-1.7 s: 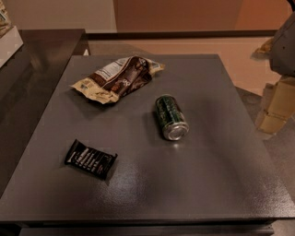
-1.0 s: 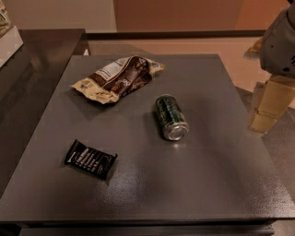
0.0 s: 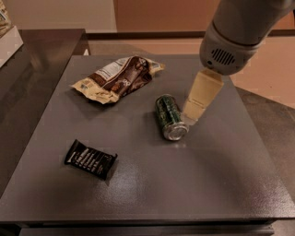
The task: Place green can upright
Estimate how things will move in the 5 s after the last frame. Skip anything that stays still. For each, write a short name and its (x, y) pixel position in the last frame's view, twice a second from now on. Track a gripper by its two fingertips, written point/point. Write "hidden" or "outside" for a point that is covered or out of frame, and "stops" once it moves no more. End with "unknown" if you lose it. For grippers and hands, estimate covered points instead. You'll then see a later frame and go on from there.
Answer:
green can: (171, 118) (171, 118) (171, 118) (171, 118) (171, 118) (171, 118) (172, 118) (173, 118) (173, 109) (169, 94) (165, 84)
robot gripper: (187, 122)/(218, 61) (170, 120)/(217, 70) (155, 116)/(215, 78) (143, 111)/(214, 85) (138, 109)/(212, 92) (138, 112)/(210, 99) (147, 117)/(200, 108) (157, 121)/(190, 115) (157, 112)/(188, 105) (155, 97)/(184, 89) (150, 87)/(175, 78)

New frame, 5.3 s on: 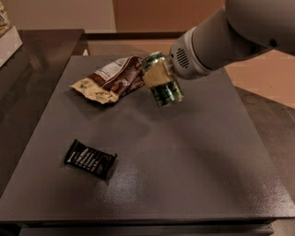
green can: (162, 79) (163, 78) (167, 81) (171, 87) (174, 92) (177, 96) (177, 99) (177, 103) (178, 106) (180, 108) (181, 110)
robot gripper: (147, 82)/(169, 72) (149, 80)/(167, 68) (153, 84)/(170, 67) (159, 96)/(173, 71) (165, 106)/(177, 74) (168, 110)/(181, 77) (167, 112)/(183, 82) (167, 114)/(183, 86) (169, 115)/(184, 90) (169, 116)/(186, 92) (170, 117)/(187, 95)

